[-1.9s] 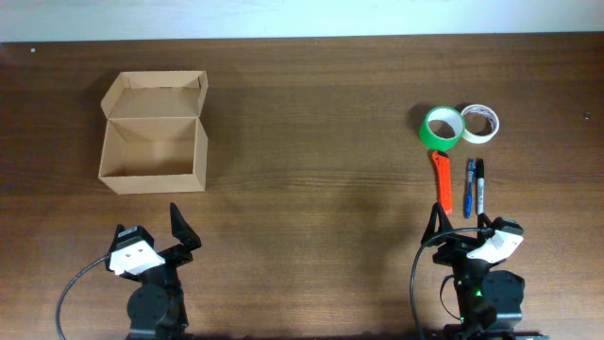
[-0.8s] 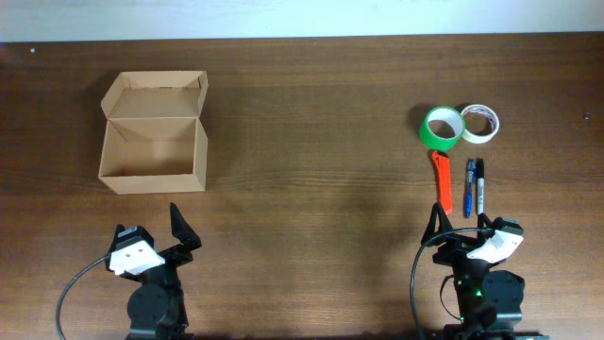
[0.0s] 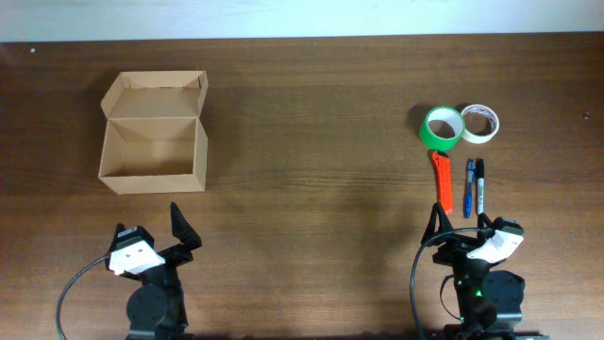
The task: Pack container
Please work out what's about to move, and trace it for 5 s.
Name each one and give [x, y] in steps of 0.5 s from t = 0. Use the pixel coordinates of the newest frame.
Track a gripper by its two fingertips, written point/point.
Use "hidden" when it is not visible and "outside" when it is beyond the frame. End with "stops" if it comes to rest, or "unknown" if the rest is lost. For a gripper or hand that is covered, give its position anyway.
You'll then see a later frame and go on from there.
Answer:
open cardboard box: [154, 133] [154, 133] [154, 133] [154, 133] [154, 133] [156, 132] [177, 116] [241, 80] [313, 105] [330, 130] [335, 122]
robot's left gripper: [125, 225]/[172, 204] [123, 202]/[176, 185] [92, 100]/[152, 88] [134, 133]/[187, 128] [155, 142]/[190, 141] [197, 160]/[212, 161] [209, 160]/[209, 160] [281, 118]/[281, 118] [351, 161]/[351, 161] [363, 166]/[363, 166] [360, 166]/[360, 166]
robot's right gripper: [438, 204]/[480, 215] [442, 198]/[485, 210] [515, 131]/[568, 157] [576, 138]/outside outside stops

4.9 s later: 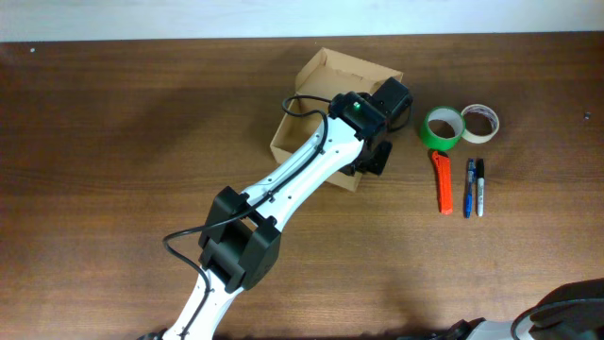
open cardboard box: [335, 120] [336, 132] [336, 137] stops
green tape roll: [442, 128] [442, 128] [442, 128] [442, 128] [442, 128] [442, 128] [442, 128] [442, 129] [444, 125] [451, 86] [391, 64]
robot's left gripper: [363, 162]/[363, 162] [361, 175]/[367, 178] [349, 153]/[375, 164] [287, 78]/[326, 89] [119, 55]/[179, 48] [87, 60]/[148, 48] stops
robot's right gripper: outside outside outside outside [547, 76]/[568, 101] [451, 107]/[469, 121] [463, 125]/[485, 136] [449, 132]/[472, 143] [455, 142]/[455, 143] [486, 92]/[486, 92] [380, 59]/[381, 59]

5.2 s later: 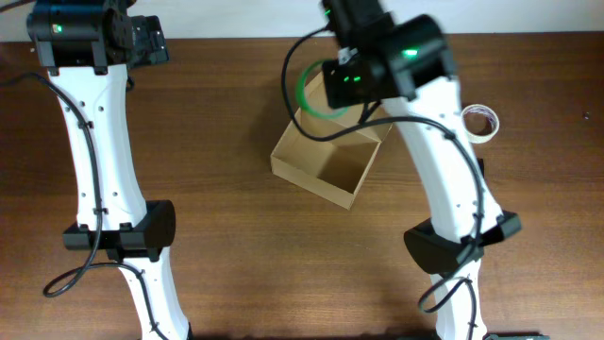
green tape roll: [326, 90] [334, 112] [315, 135] [313, 149] [305, 145] [306, 149] stops
robot's right gripper: [349, 89]/[349, 89] [352, 112]/[352, 112] [333, 133]/[334, 133] [330, 145]/[330, 145] [321, 141]/[321, 141] [320, 144]/[326, 142] [331, 133]/[341, 129] [473, 91]/[518, 96] [504, 130]/[532, 148] [492, 118]/[515, 139] [482, 131]/[500, 152]

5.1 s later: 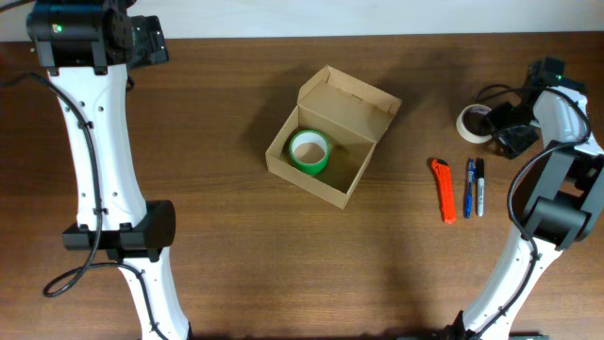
white tape roll: [478, 124] [490, 119] [475, 118] [407, 123] [338, 128] [307, 133] [309, 139] stops
robot's right gripper: [481, 134]/[498, 153] [488, 153]/[489, 154] [530, 81]/[531, 81] [377, 114]/[378, 114] [330, 126]/[331, 126] [329, 127]/[329, 127] [330, 134]/[330, 134] [326, 139]/[333, 137] [340, 106]/[353, 102] [540, 123]/[565, 131] [456, 165]/[489, 170]

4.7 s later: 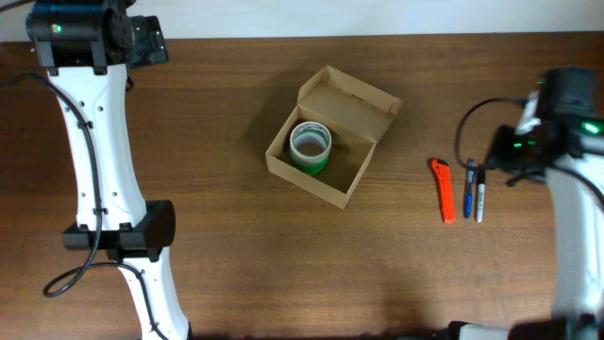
orange utility knife: [444, 191] [444, 191] [444, 191] [441, 190] [437, 143] [390, 98] [317, 140] [314, 160] [311, 172] [309, 173] [306, 174]
robot's right gripper: [487, 157]/[516, 166] [447, 176]/[478, 180] [429, 183]/[459, 184] [437, 190]/[440, 190] [437, 151]/[439, 151] [372, 80]/[375, 78] [315, 140]/[317, 139] [310, 154]/[312, 152] [307, 172]/[310, 169] [302, 153]/[310, 145] [332, 113]/[344, 103]

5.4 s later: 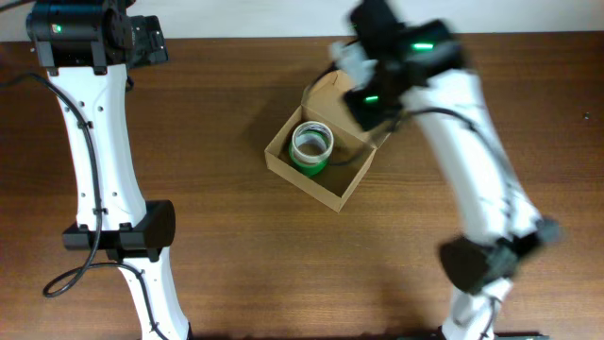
blue pen: hidden [469, 188] [469, 188] [469, 188] [469, 188] [468, 189] [467, 189] [467, 189] [464, 175] [461, 159] [393, 113]
robot's right gripper: [361, 117]/[374, 109] [514, 172]/[557, 177] [470, 163]/[496, 170] [455, 169]/[478, 177] [456, 180]/[476, 188] [457, 187]/[469, 191] [462, 188]/[475, 192] [461, 186]/[473, 189] [467, 184]/[468, 184] [459, 152]/[460, 152] [390, 108]/[391, 108]

